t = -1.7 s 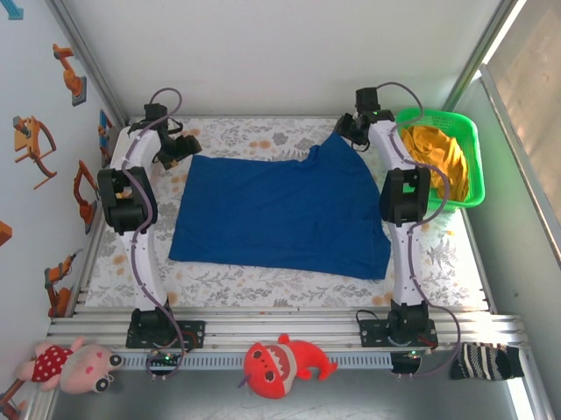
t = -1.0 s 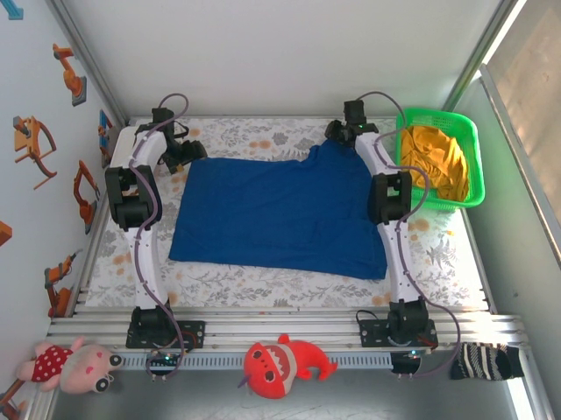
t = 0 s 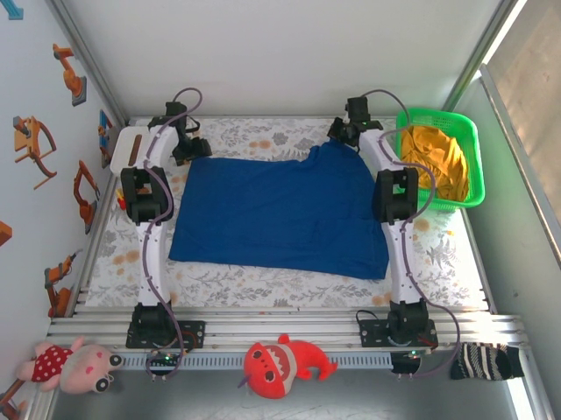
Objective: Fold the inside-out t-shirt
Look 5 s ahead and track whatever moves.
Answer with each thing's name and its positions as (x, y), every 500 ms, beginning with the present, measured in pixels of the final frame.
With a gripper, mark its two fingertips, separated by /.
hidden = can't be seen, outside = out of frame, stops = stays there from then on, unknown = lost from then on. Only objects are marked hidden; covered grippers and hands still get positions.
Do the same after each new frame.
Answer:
blue t-shirt: (286, 213) (284, 210) (283, 208) (281, 211) (280, 222) (280, 231) stops
robot's left gripper: (192, 161)/(208, 157) (198, 161)/(198, 161) (193, 150)/(193, 150) (182, 158)/(182, 158) (176, 174)/(176, 174) (178, 193)/(178, 193) (162, 200)/(173, 188) (190, 186)/(201, 175) stops
robot's right gripper: (333, 133)/(333, 133) (337, 121)/(337, 121) (348, 116)/(348, 116) (360, 129)/(360, 129) (366, 173)/(366, 173) (361, 220)/(361, 220) (359, 229)/(368, 234) (332, 213)/(343, 217) (333, 220)/(333, 220) (310, 246)/(310, 246) (331, 236)/(346, 240)

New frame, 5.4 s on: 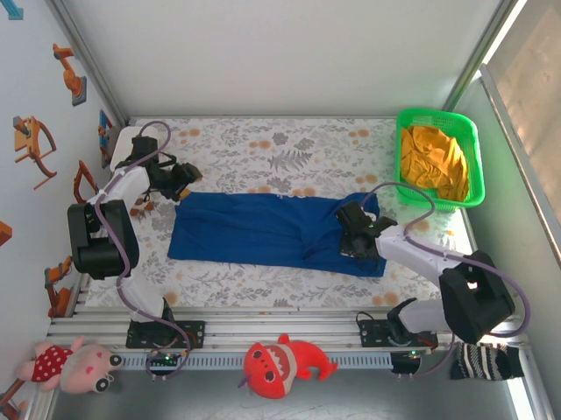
robot's left gripper: (189, 190)/(200, 179) (179, 198)/(190, 187) stops
robot's right gripper: (353, 249)/(354, 249) (358, 256)/(362, 258) (348, 244)/(358, 246) (323, 240)/(334, 240) (347, 247)/(357, 248) (355, 252)/(355, 252) (344, 266)/(347, 266) (342, 252)/(348, 254) (327, 247)/(335, 248) (326, 258)/(326, 258) (319, 265)/(324, 265)

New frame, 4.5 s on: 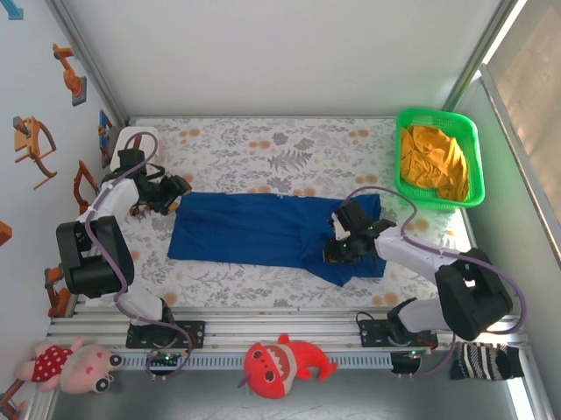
robot's left gripper: (178, 203)/(189, 192) (177, 202)/(188, 191) (173, 201)/(184, 189) (172, 202)/(184, 190) (170, 204)/(181, 193) (176, 198)/(186, 189) (186, 198)/(190, 196) (184, 185)/(184, 185) (179, 190)/(189, 183) (190, 193)/(190, 193) (186, 181)/(186, 181)
robot's right gripper: (326, 258)/(326, 258) (319, 265)/(324, 265) (362, 208)/(375, 213) (365, 220)/(376, 225) (365, 221)/(367, 222) (365, 220)/(365, 220) (365, 219)/(365, 219) (370, 205)/(370, 205) (371, 201)/(371, 201) (370, 201)/(370, 201) (377, 197)/(377, 197)

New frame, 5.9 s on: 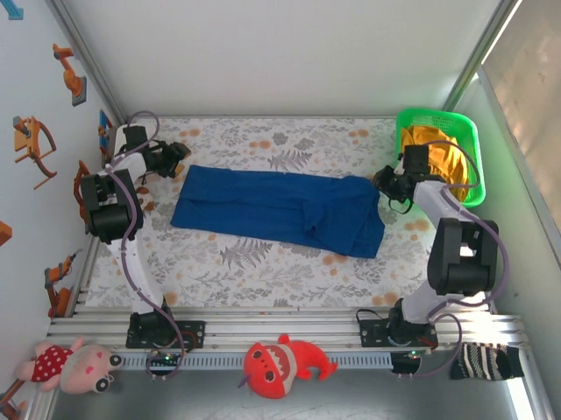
blue t-shirt: (283, 209) (283, 209) (283, 209) (283, 209) (284, 209) (283, 210) (282, 210) (280, 212) (274, 216) stops
robot's left gripper: (185, 166)/(192, 155) (199, 167)/(206, 156) (206, 182)/(215, 171) (207, 189)/(216, 179) (206, 193)/(216, 183) (205, 195)/(214, 184) (198, 190)/(208, 178) (200, 207)/(211, 196) (190, 223)/(200, 209) stops
robot's right gripper: (375, 181)/(381, 186) (360, 216)/(367, 219) (360, 216)/(367, 220) (364, 209)/(371, 213) (371, 211)/(371, 211) (375, 203)/(380, 206) (355, 207)/(357, 208) (349, 238)/(350, 239) (362, 247)/(367, 250) (358, 224)/(363, 227) (350, 243)/(356, 245)

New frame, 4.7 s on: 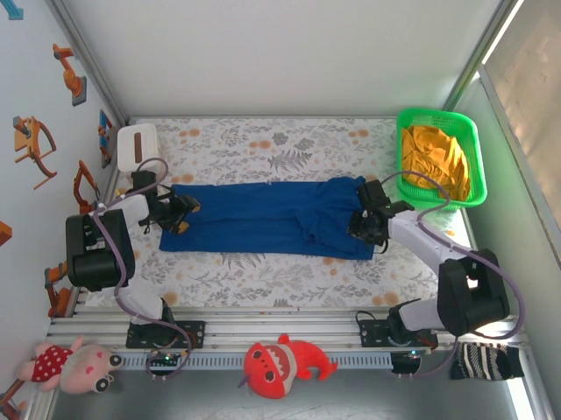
robot's left gripper: (188, 224)/(198, 210) (188, 223)/(198, 210) (187, 223)/(196, 210) (184, 220)/(193, 207) (184, 194)/(194, 181) (187, 220)/(198, 207) (181, 204)/(193, 191) (181, 206)/(193, 194) stops
robot's right gripper: (353, 232)/(359, 235) (351, 244)/(352, 245) (366, 236)/(366, 236) (365, 238)/(371, 241) (347, 211)/(351, 213) (351, 233)/(354, 234) (359, 210)/(380, 220) (352, 215)/(371, 224) (342, 216)/(344, 217) (346, 208)/(360, 214) (344, 217)/(356, 222)

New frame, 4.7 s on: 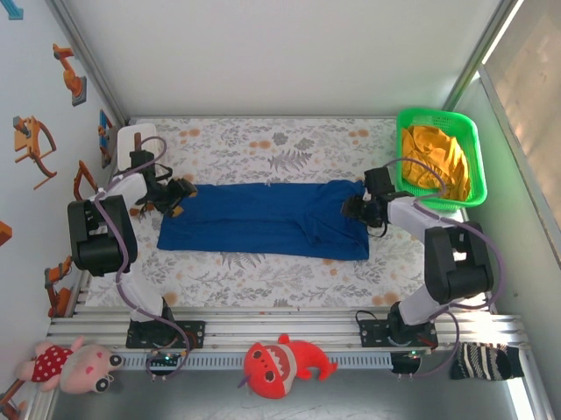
blue t-shirt: (267, 220) (266, 220) (279, 221) (285, 222) (269, 221) (243, 223) (237, 223) stops
robot's left gripper: (183, 208)/(195, 196) (182, 208)/(194, 196) (197, 220)/(210, 209) (190, 210)/(203, 199) (192, 214)/(205, 203) (198, 211)/(210, 200) (198, 209)/(211, 198) (179, 189)/(190, 175) (228, 191)/(245, 188) (243, 196)/(258, 200) (239, 194)/(239, 194)
robot's right gripper: (347, 211)/(361, 217) (342, 220)/(342, 220) (371, 218)/(371, 218) (368, 215)/(368, 215) (325, 185)/(325, 185) (247, 195)/(247, 195) (206, 201)/(217, 203) (231, 194)/(242, 195) (281, 216)/(291, 218) (283, 214)/(293, 218) (284, 218)/(286, 218)

